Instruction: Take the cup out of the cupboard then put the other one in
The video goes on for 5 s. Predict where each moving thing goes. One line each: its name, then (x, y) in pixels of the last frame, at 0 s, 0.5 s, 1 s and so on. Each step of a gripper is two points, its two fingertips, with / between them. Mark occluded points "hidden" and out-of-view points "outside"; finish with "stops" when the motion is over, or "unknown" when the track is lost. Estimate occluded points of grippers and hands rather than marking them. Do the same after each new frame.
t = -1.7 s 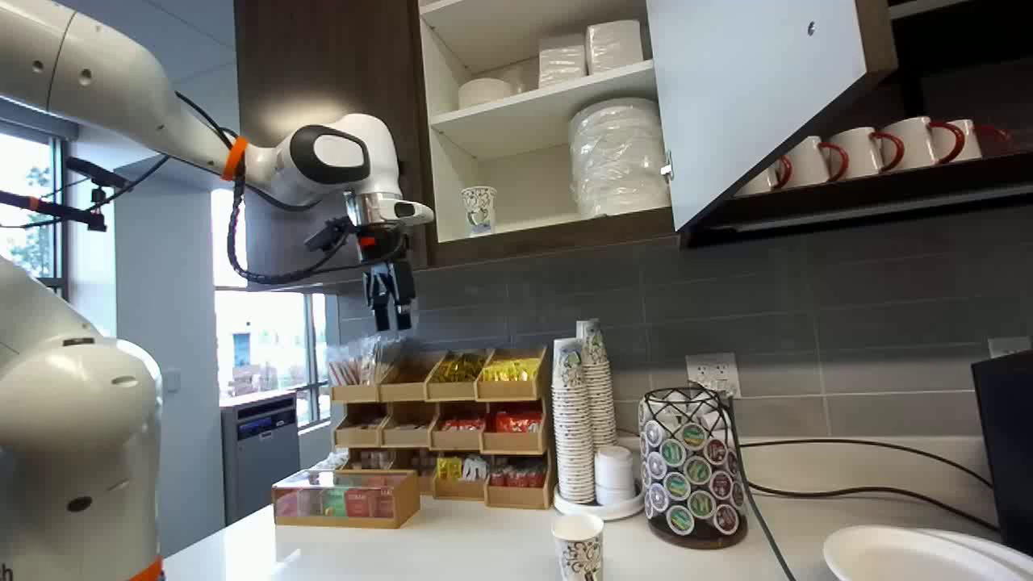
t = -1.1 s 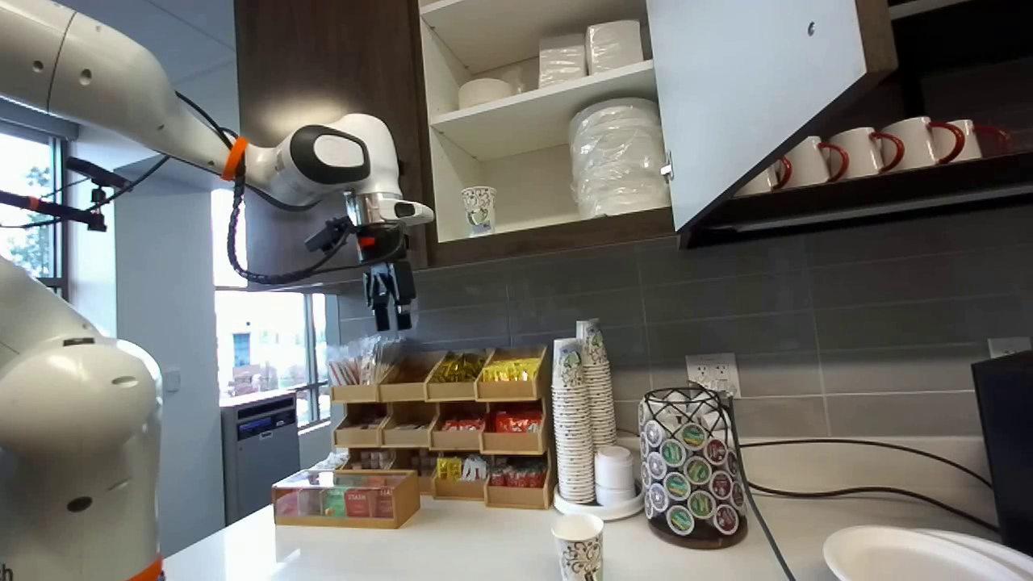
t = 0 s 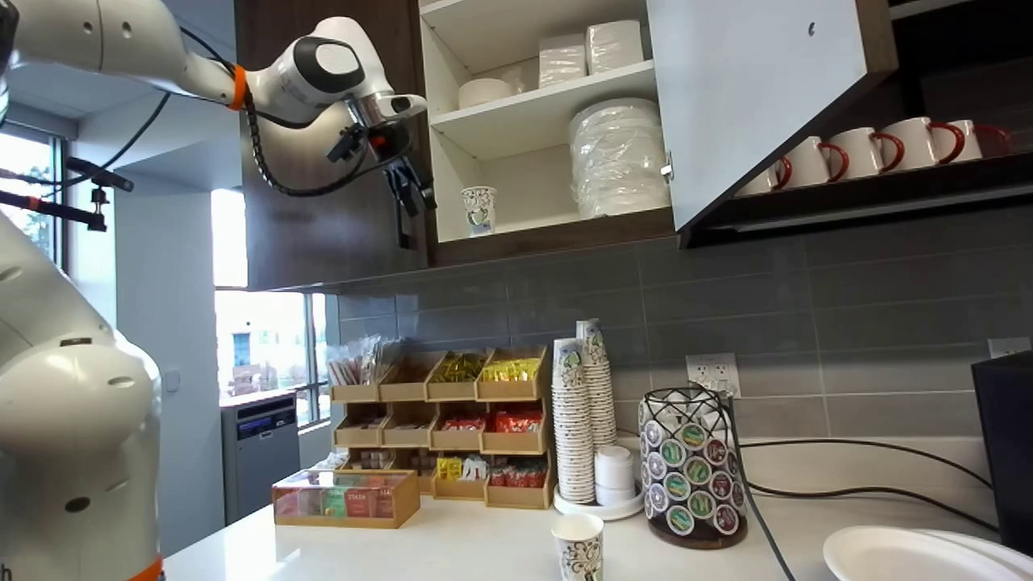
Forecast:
gripper: (434, 209)/(417, 216) (438, 199)/(421, 206) (439, 199)/(421, 206) (443, 190)/(424, 197) (460, 181)/(442, 188) (481, 173)/(465, 177) (485, 177)/(471, 180) (486, 185)/(473, 186) (486, 191)/(480, 191) (489, 186)/(488, 186) (486, 164)/(485, 164)

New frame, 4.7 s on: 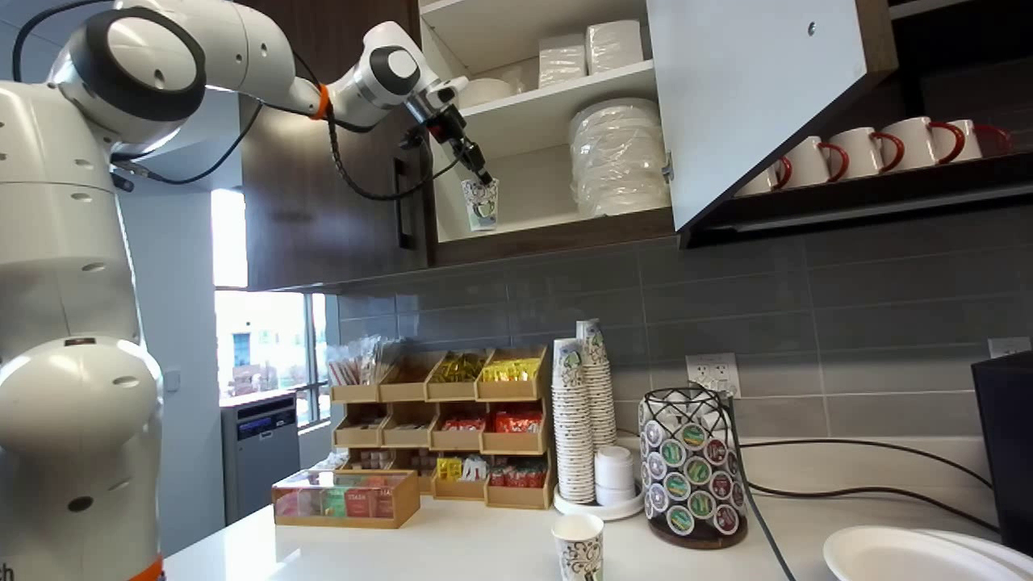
patterned paper cup: (481, 203) (457, 201) (434, 198) (412, 195) (412, 197) (412, 225) (410, 278) (418, 328) (422, 353) (426, 372) (429, 397)
gripper: (490, 182)/(490, 182) (476, 154)/(475, 155) (438, 156)/(437, 156) (428, 171)/(426, 171) (428, 172)/(426, 172) (430, 199)/(429, 199) (429, 256)/(428, 256) (437, 307)/(436, 307) (444, 347)/(443, 346) (446, 362)/(445, 361) (446, 362)/(445, 361)

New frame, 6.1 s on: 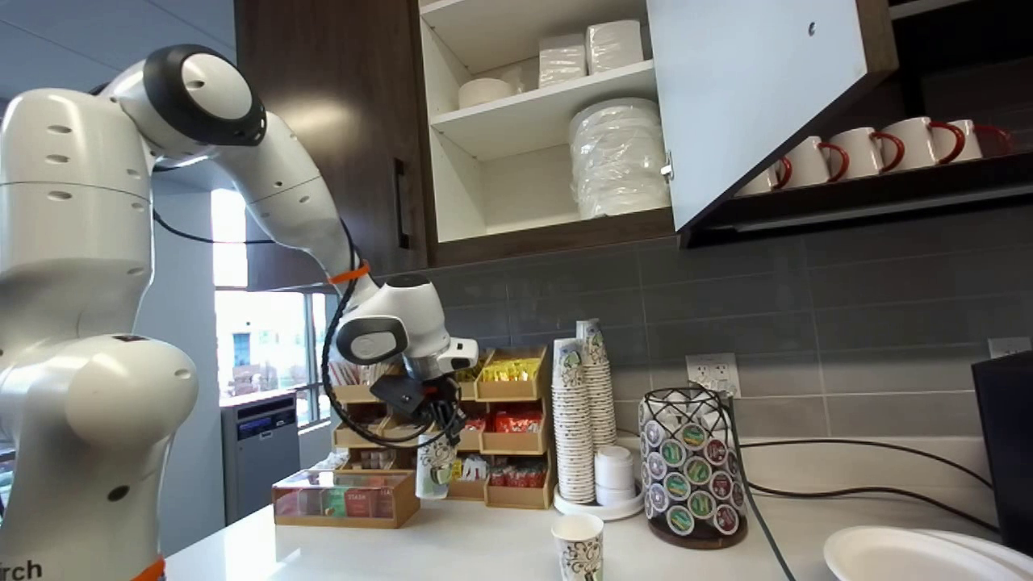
patterned paper cup: (434, 468) (444, 480) (451, 508) (455, 526) stops
gripper: (454, 443)/(453, 442) (464, 454)/(463, 454) (470, 484)/(469, 483) (475, 502)/(473, 501) (490, 496)/(470, 485) (524, 457)/(495, 443) (541, 462)/(513, 445) (572, 483)/(547, 460) (582, 546)/(564, 511) (590, 557)/(576, 521) (587, 559)/(583, 545)

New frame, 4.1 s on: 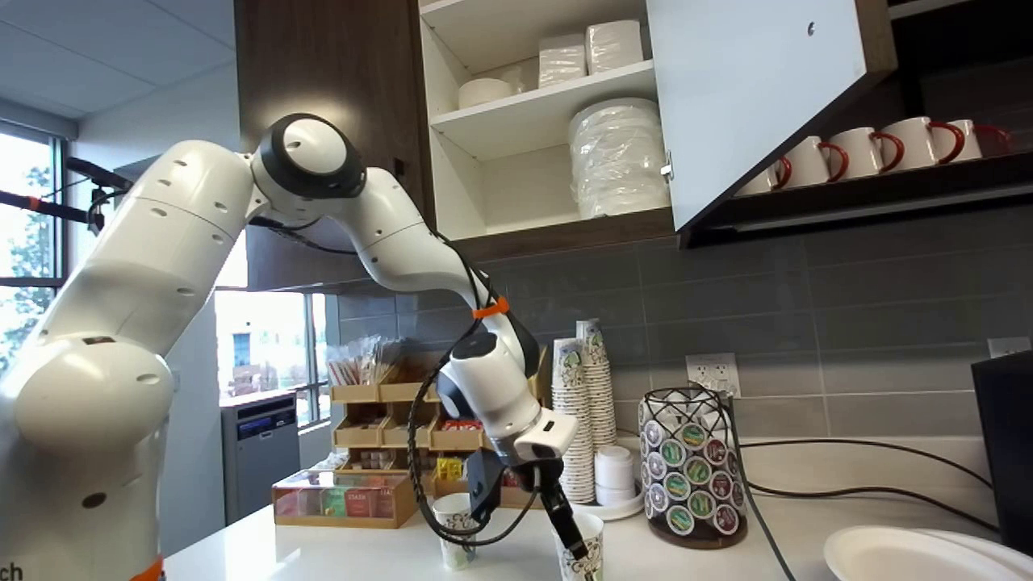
patterned paper cup: (579, 552) (580, 544) (581, 535) (580, 523) (566, 449) (552, 378) (554, 358) (531, 286) (502, 240) (487, 217) (479, 196)
gripper: (582, 552)/(564, 516) (590, 557)/(578, 524) (586, 557)/(583, 547) (588, 526)/(587, 524) (585, 444)/(585, 442) (558, 376)/(557, 375) (558, 355)/(557, 354) (543, 278)/(542, 277) (514, 227)/(513, 227) (505, 211)/(503, 211) (491, 183)/(489, 183)

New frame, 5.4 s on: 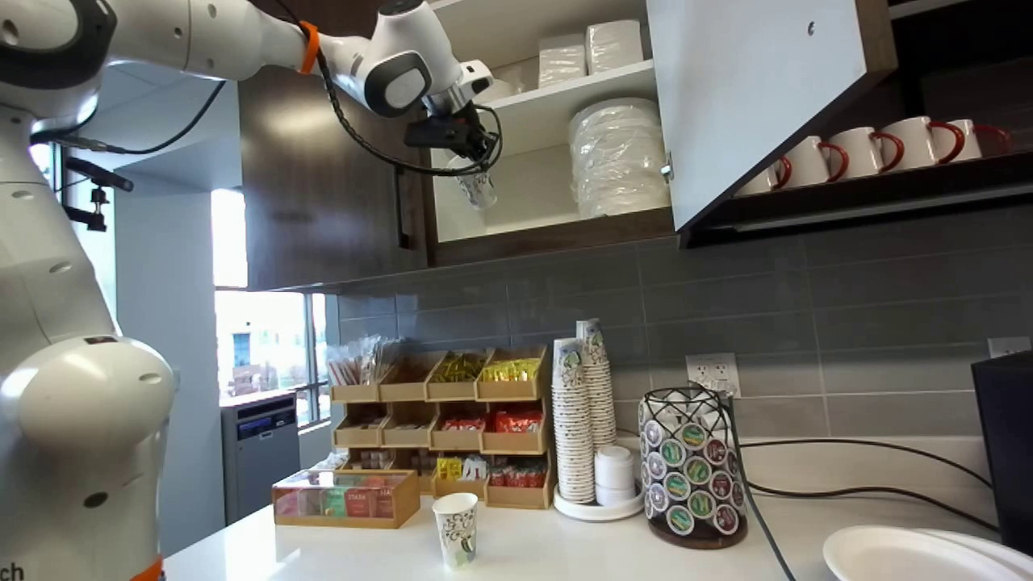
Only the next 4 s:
patterned paper cup: (475, 182) (481, 198) (481, 204) (483, 208) (490, 208) stops
gripper: (486, 170)/(485, 170) (493, 185)/(492, 185) (495, 191)/(493, 191) (499, 199)/(496, 199) (511, 201)/(490, 201) (514, 179)/(484, 180) (514, 144)/(481, 147) (506, 136)/(470, 141) (496, 151)/(458, 154)

